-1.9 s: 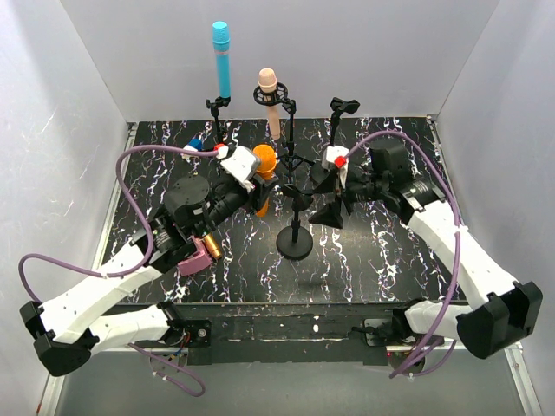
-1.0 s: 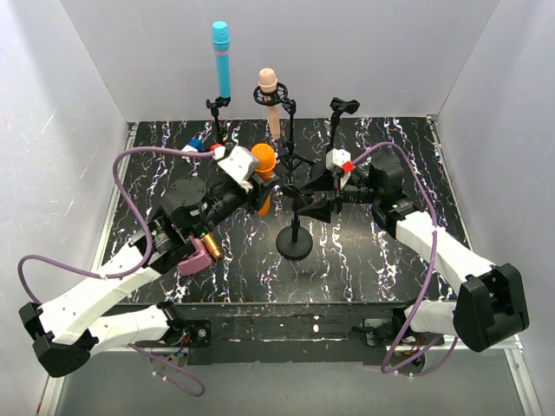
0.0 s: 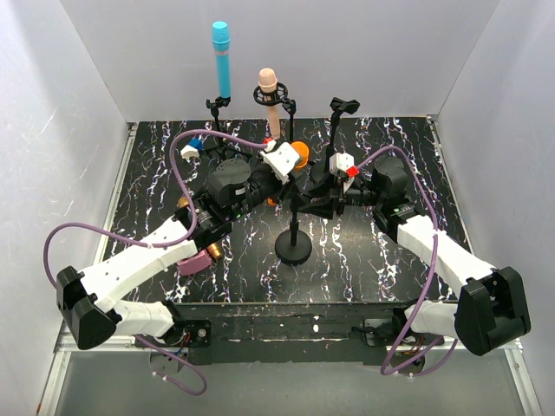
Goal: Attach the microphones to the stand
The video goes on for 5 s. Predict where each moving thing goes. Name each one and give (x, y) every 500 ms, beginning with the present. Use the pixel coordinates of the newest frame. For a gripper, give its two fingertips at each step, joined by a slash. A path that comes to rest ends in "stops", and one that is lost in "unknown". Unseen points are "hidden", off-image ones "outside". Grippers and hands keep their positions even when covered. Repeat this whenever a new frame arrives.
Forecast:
orange microphone: (288, 173) (291, 174) (296, 176) (300, 178) (301, 180) (301, 183) (301, 185) (301, 185) (301, 185) (301, 185) (322, 169)
black round-base microphone stand: (294, 226) (295, 227) (297, 228) (297, 228) (297, 229) (297, 230) (297, 231) (297, 231) (297, 231) (297, 231) (318, 220)
robot's left gripper: (294, 164)/(301, 172) (297, 164)/(305, 173) (304, 168)/(311, 177) (312, 170)/(317, 179) (311, 176)/(317, 185) (304, 176)/(316, 194) (294, 175)/(315, 200) (279, 166)/(303, 191) (235, 194)/(262, 212) (217, 206)/(244, 219) (216, 207)/(243, 220)
robot's right gripper: (299, 209)/(299, 196) (299, 210)/(300, 197) (300, 210)/(300, 198) (301, 212)/(302, 200) (301, 215)/(301, 202) (302, 221)/(301, 200) (305, 225)/(303, 199) (309, 227)/(307, 200) (307, 235)/(306, 209) (297, 227)/(295, 207) (295, 218)/(295, 216)

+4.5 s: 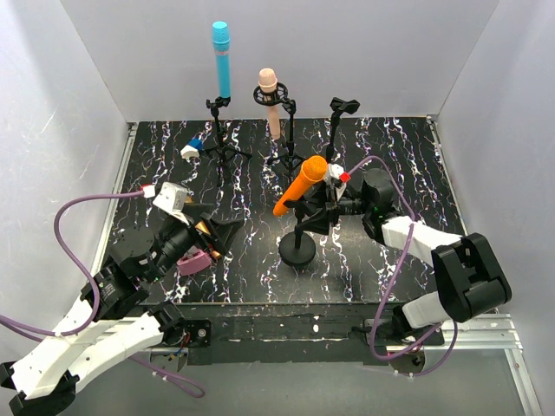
orange microphone: (301, 185) (323, 168) (354, 144) (406, 96) (408, 94) (409, 100) stops
black round-base microphone stand: (297, 231) (319, 220) (347, 201) (387, 157) stops
robot's left gripper: (217, 206)/(244, 219) (216, 208)/(243, 221) (214, 209)/(241, 222) (212, 211)/(239, 224) (219, 210)/(247, 222) (218, 210)/(246, 222) (223, 211)/(251, 219) (237, 213)/(266, 218) (286, 201)/(311, 210) (323, 167)/(346, 178) (331, 149)/(351, 159)
robot's right gripper: (296, 227)/(295, 208) (296, 217)/(296, 216) (349, 188)/(349, 187) (391, 139)/(392, 138) (393, 136)/(395, 135) (387, 144)/(398, 137) (399, 151)/(420, 143) (389, 183)/(409, 175) (372, 209)/(385, 202) (373, 213)/(386, 205) (376, 213)/(389, 205)

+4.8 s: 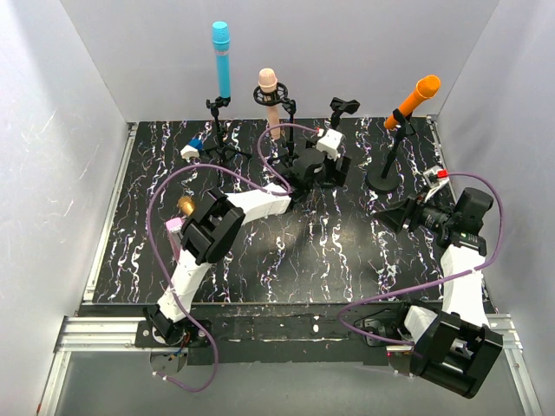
black round-base microphone stand: (332, 145) (334, 145) (335, 146) (322, 175) (302, 212) (292, 222) stops
robot's left gripper: (328, 155)/(349, 166) (330, 135)/(350, 143) (342, 127)/(343, 127) (337, 165)/(338, 166) (311, 197)/(312, 198) (294, 188)/(305, 200) (256, 185)/(281, 204) (222, 190)/(252, 186) (196, 206)/(221, 194) (187, 223)/(207, 210) (194, 220)/(204, 213)

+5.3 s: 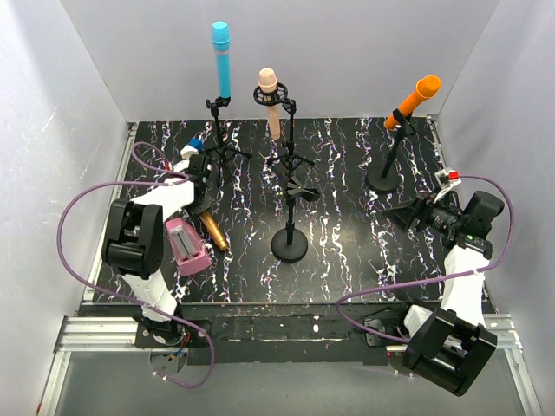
gold microphone: (207, 220) (212, 170) (305, 145) (362, 141) (381, 147) (376, 153) (368, 170) (351, 179) (335, 185) (332, 184) (324, 182)
robot's left gripper: (199, 213)/(206, 209) (213, 156)/(221, 156) (299, 105)/(305, 112) (384, 132)/(390, 140) (392, 131)/(398, 141) (376, 137)/(390, 155) (279, 123)/(296, 154) (289, 171)/(290, 204) (295, 173)/(294, 205) (297, 176)/(296, 199) (295, 184)/(295, 191)
robot's right gripper: (383, 210)/(398, 204) (387, 206)/(400, 193) (364, 207)/(368, 182) (360, 187)/(365, 163) (355, 185)/(357, 172) (348, 196)/(347, 186) (347, 212)/(346, 200) (332, 213)/(330, 201) (324, 222)/(322, 211) (323, 222)/(321, 211) (319, 219)/(317, 208)

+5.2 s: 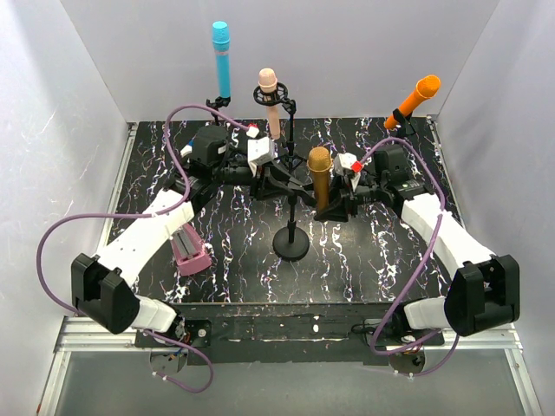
black round-base microphone stand: (292, 222) (290, 219) (291, 221) (294, 224) (296, 226) (296, 225) (297, 224) (240, 191) (193, 166) (186, 159) (186, 159)
gold microphone: (320, 180) (311, 183) (308, 181) (315, 187) (321, 191) (321, 188) (319, 183) (256, 143) (193, 115) (178, 109) (173, 109)
robot's left gripper: (293, 185)/(294, 192) (288, 182)/(290, 189) (286, 179)/(289, 186) (280, 172)/(293, 198) (268, 199)/(280, 228) (294, 205)/(304, 230) (302, 212)/(302, 213) (232, 167)/(233, 167) (187, 150)/(188, 150) (172, 144)/(193, 145) (156, 149)/(187, 145)
robot's right gripper: (313, 217)/(312, 207) (300, 217)/(300, 208) (292, 213)/(292, 204) (298, 215)/(301, 192) (319, 232)/(322, 206) (338, 252)/(340, 227) (341, 251)/(343, 226) (344, 250)/(347, 225) (345, 250)/(349, 225) (348, 248)/(352, 224) (360, 230)/(375, 209)

